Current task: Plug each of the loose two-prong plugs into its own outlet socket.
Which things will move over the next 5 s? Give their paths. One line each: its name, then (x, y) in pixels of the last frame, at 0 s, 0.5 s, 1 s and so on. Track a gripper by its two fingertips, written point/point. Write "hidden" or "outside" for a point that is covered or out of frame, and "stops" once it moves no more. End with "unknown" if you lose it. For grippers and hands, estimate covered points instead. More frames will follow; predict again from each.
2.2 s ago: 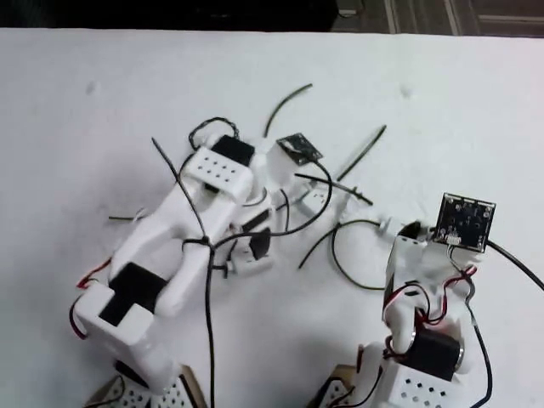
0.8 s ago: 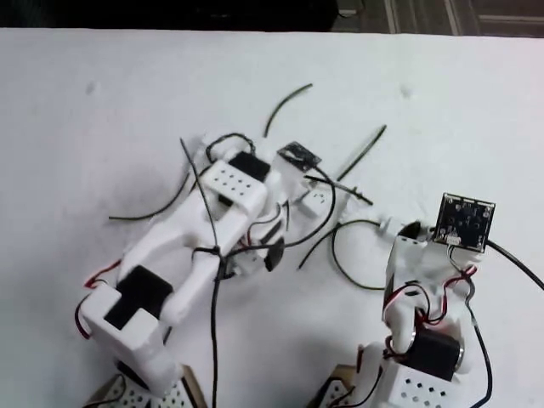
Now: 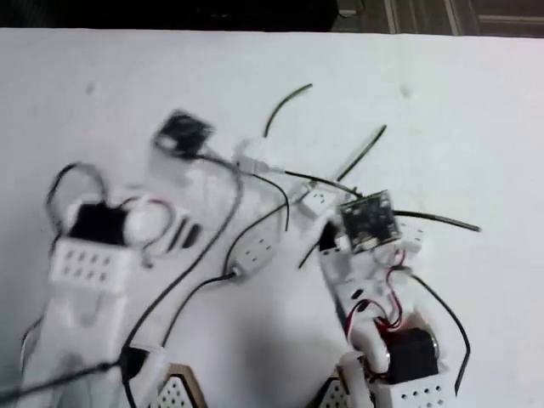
white outlet socket with cord: (253, 254) (253, 254) (253, 254) (253, 254) (253, 253) (253, 257) (253, 262) (254, 266) (252, 267) (247, 268) (244, 268)
white two-prong plug with cord: (343, 227) (291, 238) (268, 243) hidden hidden hidden hidden hidden hidden hidden (264, 254)
left gripper: (196, 234)/(177, 219) (164, 257)/(149, 251) (153, 267)/(141, 263) (154, 270)/(142, 266) (155, 270)/(143, 266) (155, 270)/(143, 266) (155, 270)/(143, 266) (162, 272)/(143, 266) (185, 277)/(161, 264) (214, 285)/(191, 261) (241, 291)/(218, 259)
right gripper: (330, 222)/(348, 218) (276, 238)/(293, 231) (254, 245)/(271, 235) (255, 241)/(271, 233) (256, 234)/(273, 227) (256, 240)/(273, 232) (257, 250)/(273, 241) (256, 258)/(273, 248) (277, 253)/(293, 245) (314, 241)/(329, 238) (347, 229)/(360, 231)

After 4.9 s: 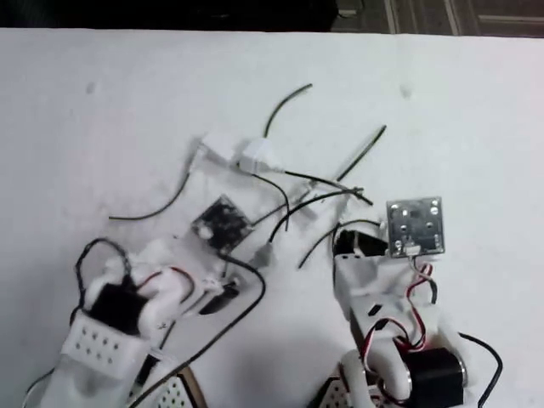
white outlet socket with cord: (244, 269) (244, 266) (244, 265) hidden hidden hidden (196, 192) stops
white two-prong plug with cord: (264, 254) hidden hidden hidden hidden hidden (204, 167) stops
left gripper: (238, 291)/(215, 259) (252, 291)/(231, 258) (253, 274)/(232, 242) (233, 229)/(211, 205) (212, 184)/(190, 167) (207, 200)/(185, 180) (198, 223)/(176, 203) (182, 257)/(162, 244) (176, 272)/(157, 261) stops
right gripper: (344, 230)/(358, 232) (356, 223)/(368, 225) (363, 219)/(374, 220) (360, 220)/(371, 221) (357, 221)/(369, 222) (349, 228)/(361, 229) (340, 230)/(354, 229) (330, 223)/(346, 219) (328, 208)/(349, 204) (333, 201)/(355, 201) (334, 207)/(352, 199)

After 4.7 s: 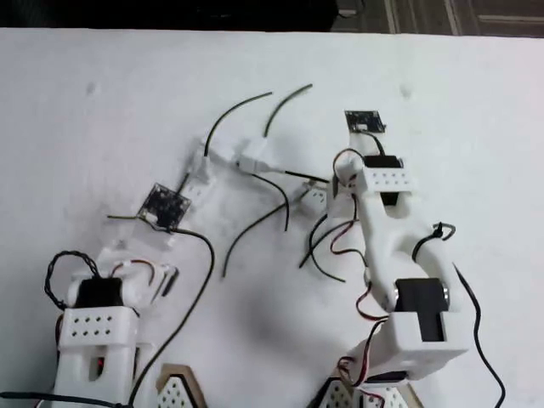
white two-prong plug with cord: (340, 205) (337, 207) (343, 203) (343, 202) (341, 204) hidden (284, 255) (332, 291) (333, 291) (333, 294) (326, 298)
right gripper: (335, 201)/(356, 203) (334, 211)/(348, 196) (339, 213)/(342, 192) (339, 212)/(341, 192) (336, 211)/(337, 192) (326, 212)/(328, 194) (276, 261)/(280, 242) (311, 285)/(316, 264) (324, 295)/(324, 275) (331, 304)/(328, 284) (326, 308)/(322, 288)

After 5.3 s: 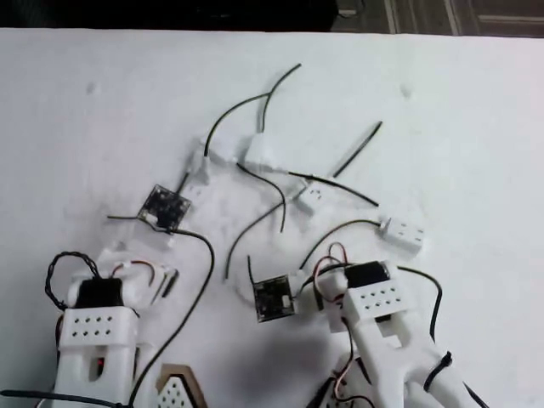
white two-prong plug with cord: (321, 300) (314, 298) (279, 298) (280, 288) (294, 288) (302, 289) (340, 258) (377, 226) (412, 223) (454, 233) (479, 242)
left gripper: (176, 273)/(157, 262) (172, 273)/(154, 263) (172, 273)/(154, 263) (172, 273)/(154, 263) (172, 273)/(154, 263) (174, 272)/(156, 261) (184, 265)/(167, 254) (194, 259)/(177, 247) (248, 246)/(233, 231) (314, 244)/(303, 226) (344, 250)/(335, 230)
right gripper: (323, 310)/(319, 291) (314, 309)/(311, 288) (277, 309)/(278, 289) (274, 298)/(276, 278) (285, 296)/(287, 277) (294, 295)/(297, 279) (330, 258)/(339, 251) (366, 220)/(382, 222) (402, 212)/(418, 219) (446, 219)/(461, 229) (471, 228)/(485, 240)

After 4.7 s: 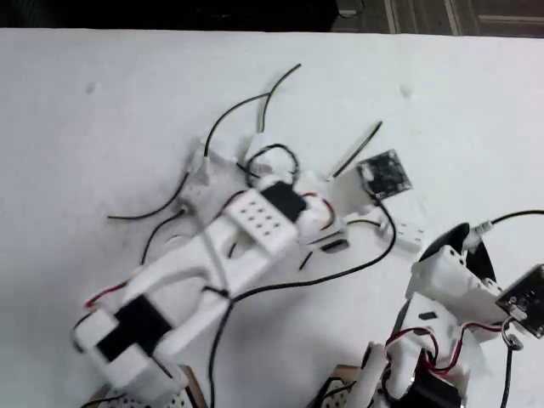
white two-prong plug with cord: (473, 238) (482, 244) (482, 244) (480, 243) (470, 238) (463, 235) (463, 235) (463, 235) (463, 235) (444, 232) (397, 223)
white outlet socket with cord: (403, 234) (403, 234) (383, 243) (333, 259) (304, 267) (304, 267) (304, 267) (303, 269) hidden hidden (251, 258)
left gripper: (342, 247)/(332, 227) (345, 252)/(337, 232) (322, 257)/(316, 242) (253, 274)/(246, 264) (216, 291)/(207, 281) (248, 299)/(231, 272) (288, 297)/(282, 260) (301, 290)/(294, 254) (278, 280)/(263, 250) (262, 270)/(243, 245) (258, 259)/(238, 240)
right gripper: (466, 224)/(480, 235) (474, 230)/(488, 243) (474, 230)/(488, 243) (472, 229)/(486, 242) (462, 225)/(476, 238) (455, 222)/(470, 235) (455, 223)/(469, 235) (455, 223)/(469, 235) (455, 223)/(469, 235) (435, 219)/(451, 229) (386, 209)/(405, 213)

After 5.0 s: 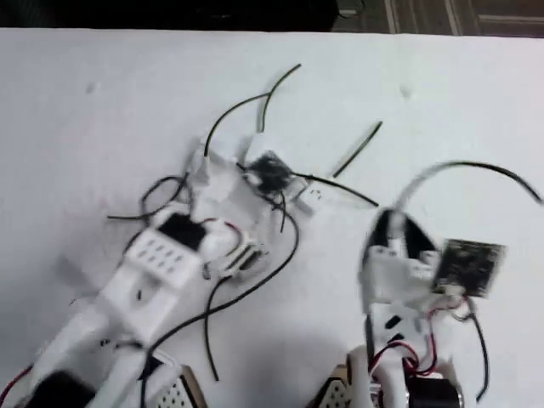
white two-prong plug with cord: (397, 223) (285, 250) (240, 271) (230, 266) (231, 266) (240, 260) (269, 245) hidden hidden hidden hidden
left gripper: (258, 259)/(238, 240) (230, 239)/(221, 241) (219, 225)/(213, 228) (220, 240)/(214, 242) (220, 247)/(214, 248) (221, 244)/(216, 245) (212, 234)/(207, 236) stops
right gripper: (386, 209)/(405, 213) (273, 248)/(289, 240) (231, 275)/(247, 262) (218, 274)/(235, 260) (216, 274)/(233, 260) (225, 266)/(242, 253) (252, 243)/(269, 236) (254, 241)/(271, 233) (256, 240)/(273, 232) (257, 243)/(274, 235) (258, 248)/(274, 239)

